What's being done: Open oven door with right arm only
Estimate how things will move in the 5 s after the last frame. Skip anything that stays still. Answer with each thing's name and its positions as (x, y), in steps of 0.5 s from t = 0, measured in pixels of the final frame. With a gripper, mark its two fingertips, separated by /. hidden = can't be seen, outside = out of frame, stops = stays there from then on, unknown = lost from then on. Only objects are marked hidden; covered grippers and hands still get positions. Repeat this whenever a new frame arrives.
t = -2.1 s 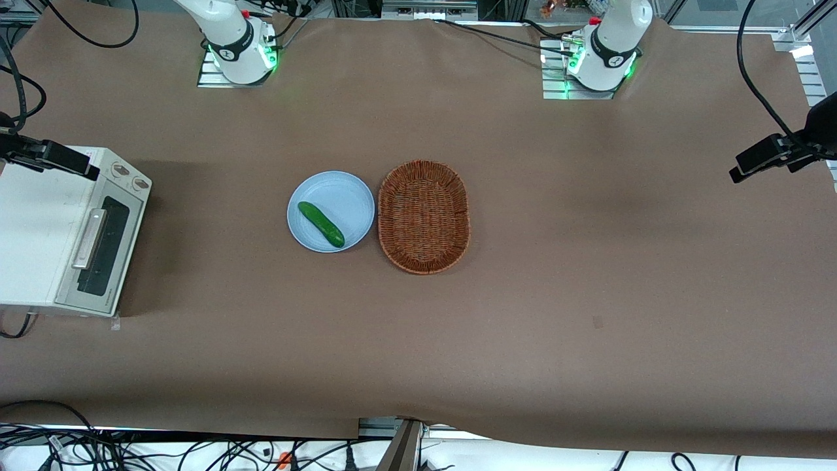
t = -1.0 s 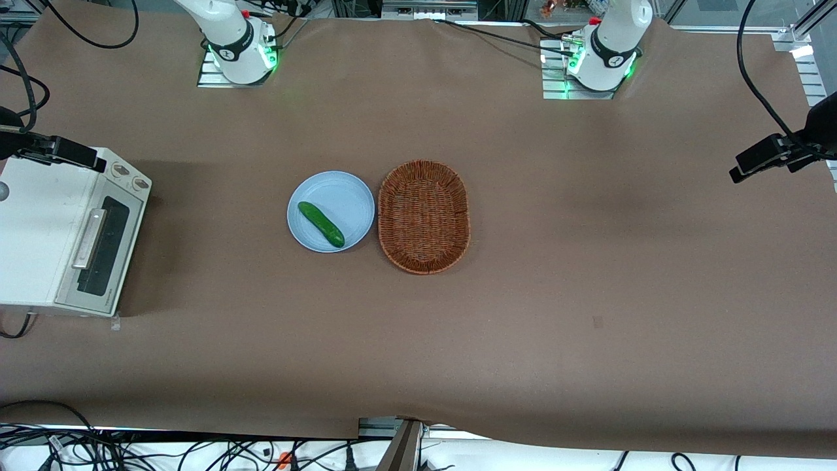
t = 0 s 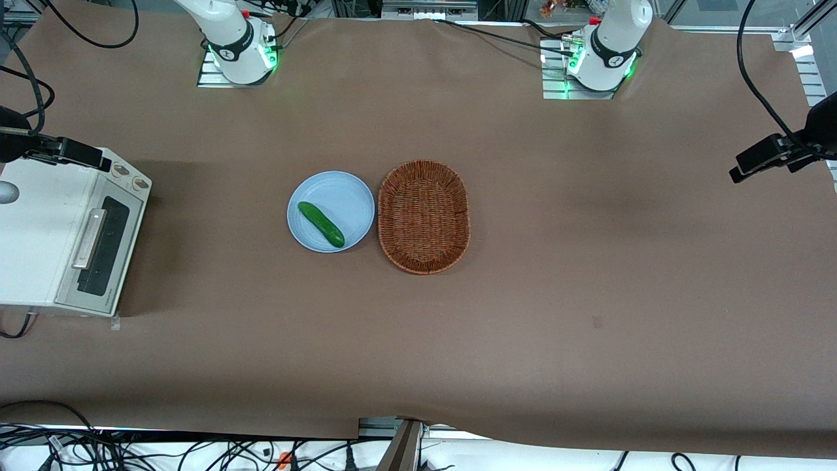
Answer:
gripper: (59, 160)/(107, 166) (66, 159)/(114, 164) (112, 167)/(157, 170) (131, 182)/(149, 180) (134, 194)/(135, 194) (102, 214)/(102, 214) (94, 218)/(94, 218) (91, 220)/(91, 220) (90, 222)/(90, 222) (110, 225)/(111, 225) (125, 229)/(126, 229)

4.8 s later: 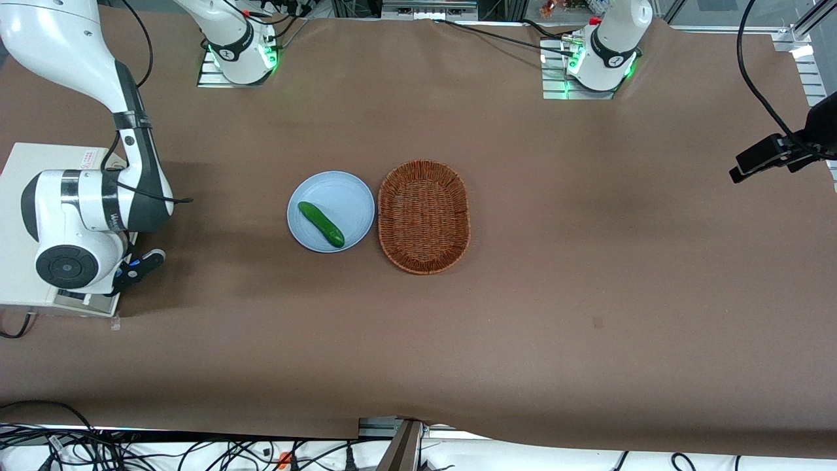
toaster oven door: (107, 246) (116, 247) (127, 248) (142, 252) (151, 254) (157, 257) stops
gripper: (121, 228)/(121, 228) (142, 233)/(142, 233) (166, 241)/(166, 241) (185, 248)/(185, 248) (194, 251)/(194, 251) (205, 252)/(206, 252) (187, 263)/(201, 259) (141, 259)/(178, 248) (99, 241)/(143, 238) (59, 214)/(108, 212) (33, 180)/(84, 181)

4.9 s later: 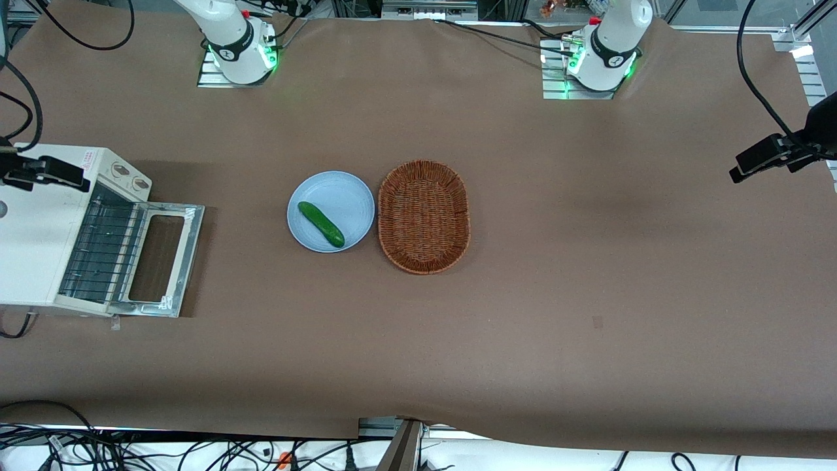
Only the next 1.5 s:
gripper: (35, 185)/(86, 186) (27, 164)/(79, 165) stops

